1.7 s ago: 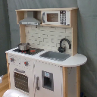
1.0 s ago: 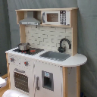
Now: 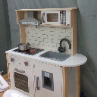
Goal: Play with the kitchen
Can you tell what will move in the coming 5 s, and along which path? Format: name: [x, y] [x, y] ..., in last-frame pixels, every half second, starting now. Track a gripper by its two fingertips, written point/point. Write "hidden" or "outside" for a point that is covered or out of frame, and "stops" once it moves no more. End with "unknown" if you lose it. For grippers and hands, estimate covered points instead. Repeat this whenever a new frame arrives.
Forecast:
gripper: [4, 72]/[10, 79] [6, 72]/[11, 79] [7, 70]/[12, 78] [8, 69]/[12, 78] [9, 69]/[12, 78] [10, 70]/[13, 79] [12, 72]/[14, 81] [14, 72]/[16, 81] [17, 72]/[18, 80] [19, 70]/[19, 78] [21, 68]/[20, 76]

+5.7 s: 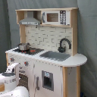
white oven door with window and gray handle: [21, 82] [21, 82] [21, 82] [21, 82] [20, 83] [19, 83] [19, 83] [18, 84] [16, 84] [14, 84] [13, 85]
gripper: [21, 68]/[21, 76] [22, 67]/[22, 75] [21, 67]/[21, 75] [22, 72]/[22, 72] [21, 72]/[21, 72] [20, 72]/[20, 72] [19, 73]/[19, 73] [18, 73]/[18, 73] [16, 73]/[16, 73] [14, 74]/[14, 74] [11, 74]/[11, 74]

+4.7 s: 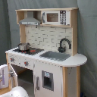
white oven door with window and gray handle: [14, 85] [13, 85] [14, 85] [17, 84] stops
gripper: [13, 74]/[13, 74] [11, 71]/[12, 76] [10, 68]/[11, 76] [9, 63]/[10, 71] [8, 58]/[9, 67] [6, 54]/[8, 63] [5, 50]/[7, 59] [5, 47]/[7, 55] [6, 45]/[8, 54] [9, 46]/[11, 54] [11, 46]/[13, 53]

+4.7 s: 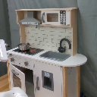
gripper: [10, 46]/[12, 54] [12, 45]/[14, 52] [13, 43]/[15, 50] [13, 44]/[15, 50] [13, 46]/[15, 52] [16, 49]/[18, 54] [19, 53]/[21, 56] [20, 56]/[23, 59] [21, 60]/[24, 62] [21, 63]/[25, 66] [22, 65]/[26, 68]

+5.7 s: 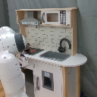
white oven door with window and gray handle: [17, 84] hidden hidden hidden hidden hidden hidden hidden hidden [8, 85] [6, 85]
gripper: [24, 67]/[24, 67] [25, 68]/[25, 68] [26, 70]/[26, 70] [26, 72]/[26, 72] [26, 77]/[26, 77] [24, 78]/[24, 78] [23, 78]/[23, 78] [20, 78]/[20, 78] [16, 80]/[16, 80] [12, 81]/[12, 81] [7, 81]/[7, 81]

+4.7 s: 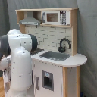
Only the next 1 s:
white oven door with window and gray handle: [7, 85] [5, 85] [5, 85]
gripper: [10, 81]/[10, 81] [5, 82]/[5, 82] [5, 80]/[3, 85]

